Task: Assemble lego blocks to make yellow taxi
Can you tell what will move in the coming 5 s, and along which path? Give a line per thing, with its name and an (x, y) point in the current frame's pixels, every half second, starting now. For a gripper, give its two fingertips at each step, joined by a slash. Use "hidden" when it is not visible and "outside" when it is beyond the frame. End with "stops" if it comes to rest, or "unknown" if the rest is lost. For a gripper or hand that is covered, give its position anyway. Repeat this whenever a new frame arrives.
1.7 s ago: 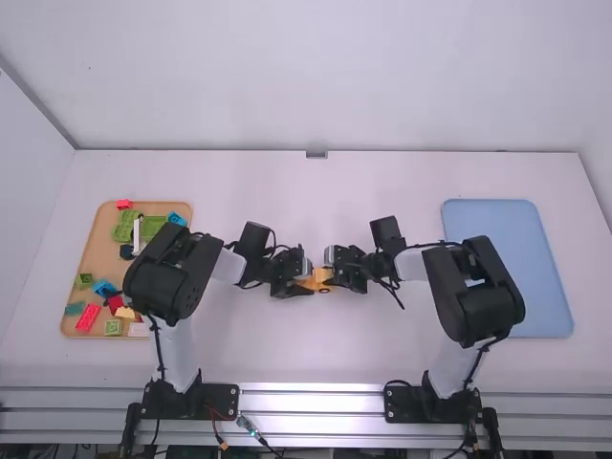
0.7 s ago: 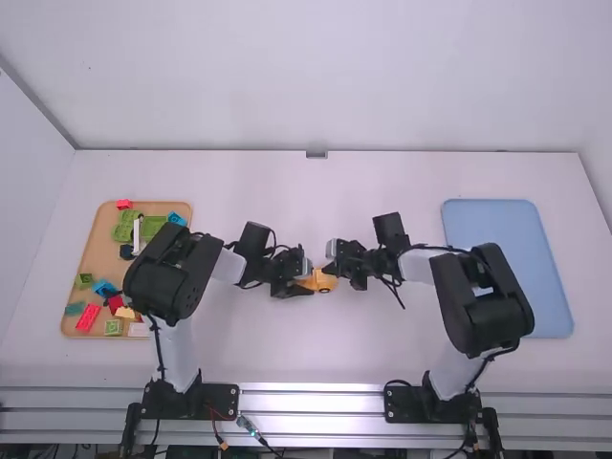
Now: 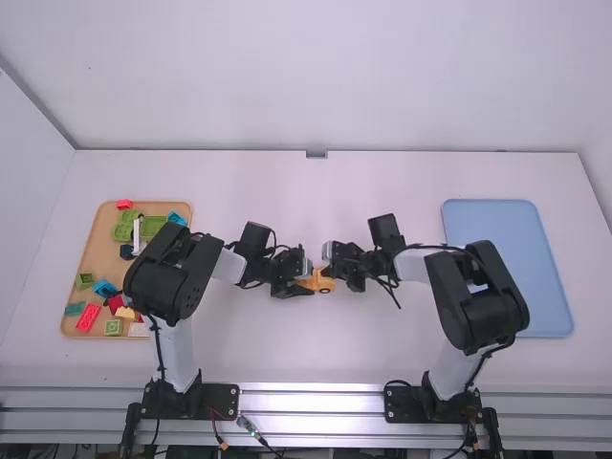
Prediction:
robot's left gripper: (314, 271)/(313, 291) (314, 271)/(314, 291) (314, 271)/(314, 291) (314, 264)/(314, 299) (268, 243)/(278, 274) (157, 270)/(181, 241) (124, 311)/(137, 279) (122, 319)/(134, 294) (120, 319)/(127, 301) (123, 320)/(129, 306) (127, 326)/(135, 307)
robot's right gripper: (323, 274)/(323, 274) (320, 277)/(320, 277) (322, 275)/(322, 271) (338, 256)/(349, 218) (329, 258)/(341, 220) (324, 254)/(337, 216) (329, 250)/(342, 213) (328, 246)/(342, 209) (331, 244)/(347, 207) stops

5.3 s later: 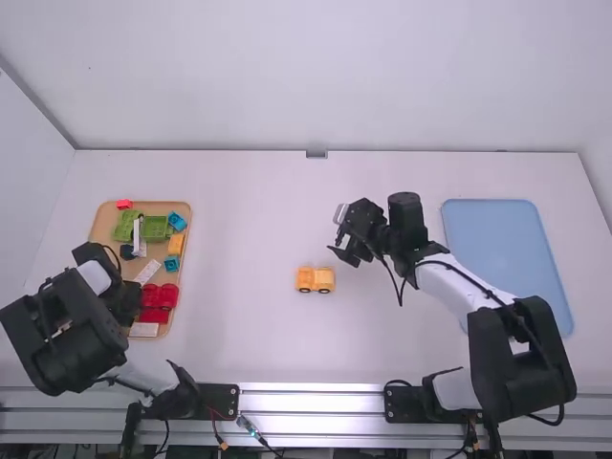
yellow lego block: hidden hidden hidden hidden hidden (307, 201) (307, 201) (307, 201) (339, 205) (321, 229) (294, 251)
robot's left gripper: (127, 324)/(133, 308) (127, 317)/(129, 308) (125, 305)/(127, 299) (171, 213)/(176, 210) (291, 222)/(296, 225) (308, 207)/(313, 210) (307, 208)/(312, 211) (306, 207)/(314, 211) (277, 212)/(311, 225) (229, 193)/(264, 211) (157, 231)/(204, 235)
robot's right gripper: (329, 245)/(343, 208) (329, 245)/(344, 208) (324, 238)/(341, 202) (310, 214)/(332, 184) (303, 205)/(315, 189) (306, 202)/(319, 193) (298, 204)/(308, 197) (302, 201)/(308, 197) (333, 199)/(340, 197) (309, 210)/(315, 204) (272, 264)/(274, 254)

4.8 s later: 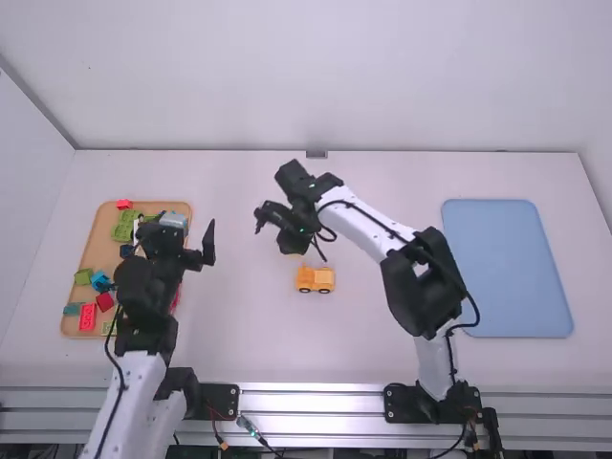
yellow lego block: (294, 251) hidden hidden (277, 279) (277, 279) (277, 279) (279, 278) (281, 272) (278, 272) (272, 277) (267, 279)
robot's left gripper: (170, 210)/(215, 219) (148, 238)/(197, 240) (151, 237)/(199, 239) (193, 225)/(232, 241) (265, 237)/(276, 270) (277, 262)/(276, 284) (278, 267)/(277, 286) (278, 270)/(280, 276) (271, 265)/(280, 266) (270, 279)/(276, 272) (267, 282)/(268, 273)
robot's right gripper: (285, 248)/(289, 240) (270, 284)/(270, 274) (270, 291)/(273, 261) (271, 237)/(285, 204) (343, 219)/(375, 196) (380, 230)/(417, 213) (379, 231)/(414, 212) (379, 226)/(415, 206) (368, 218)/(404, 195) (364, 216)/(398, 195) (364, 216)/(398, 195)

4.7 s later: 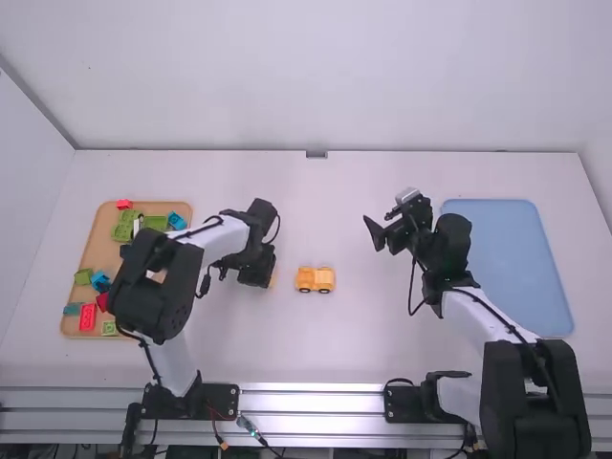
robot's left gripper: (265, 285)/(268, 277) (267, 283)/(268, 270) (261, 300)/(267, 266) (241, 231)/(278, 219) (250, 209)/(269, 238) (272, 252)/(265, 288) (274, 259)/(273, 294) (273, 273)/(272, 291) (273, 274)/(273, 286) stops
robot's right gripper: (364, 216)/(398, 195) (364, 216)/(398, 195) (364, 216)/(398, 195) (364, 216)/(398, 195) (364, 216)/(398, 195) (355, 223)/(385, 198) (351, 226)/(380, 199) (351, 227)/(380, 200) (351, 227)/(380, 200) (350, 228)/(379, 201) (346, 245)/(370, 217)

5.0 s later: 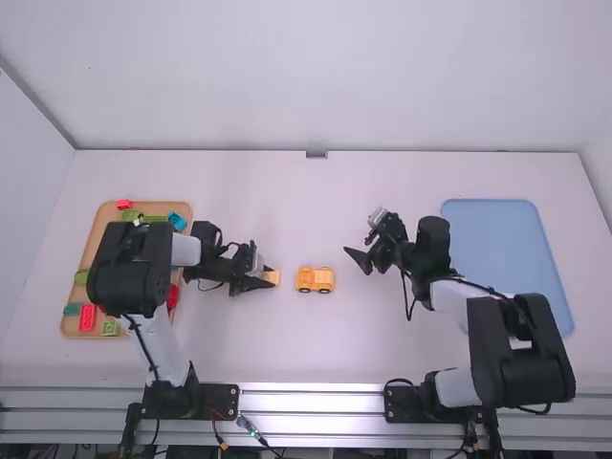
yellow lego block: (271, 277) (282, 275) (293, 272) (301, 271) (302, 273) (307, 273) stops
robot's left gripper: (274, 275)/(274, 284) (289, 266)/(288, 276) (301, 266)/(301, 276) (304, 267)/(304, 276) (307, 268)/(307, 277) (311, 271)/(311, 281) (312, 270)/(312, 279) (312, 269)/(312, 278) (313, 268)/(312, 277) (315, 267)/(314, 283) (315, 271)/(314, 282)
robot's right gripper: (346, 245)/(370, 217) (329, 276)/(342, 241) (320, 293)/(325, 257) (313, 291)/(317, 257) (314, 289)/(317, 262) (317, 286)/(319, 267) stops

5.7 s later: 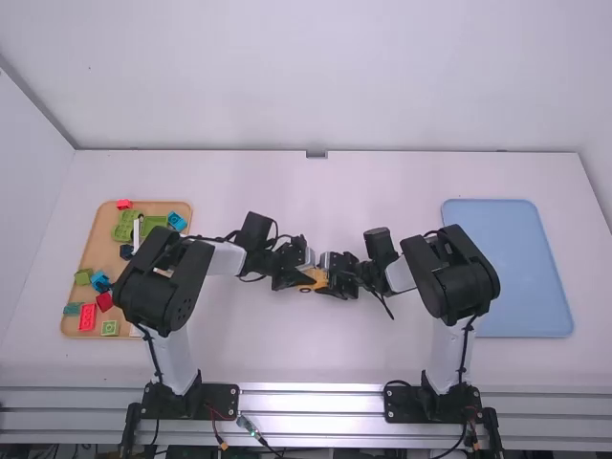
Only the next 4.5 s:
robot's left gripper: (315, 271)/(315, 281) (315, 267)/(315, 283) (311, 257)/(312, 270) (309, 274)/(309, 274) (310, 276)/(310, 276) (314, 275)/(314, 275) (305, 273)/(305, 274) (222, 204)/(253, 231) (151, 222)/(182, 223) (153, 235)/(175, 235)
robot's right gripper: (317, 288)/(318, 268) (317, 288)/(318, 268) (317, 288)/(318, 268) (317, 288)/(318, 268) (316, 289)/(318, 268) (319, 287)/(320, 267) (316, 289)/(317, 269) (318, 289)/(326, 256) (345, 283)/(355, 248) (348, 276)/(359, 242)

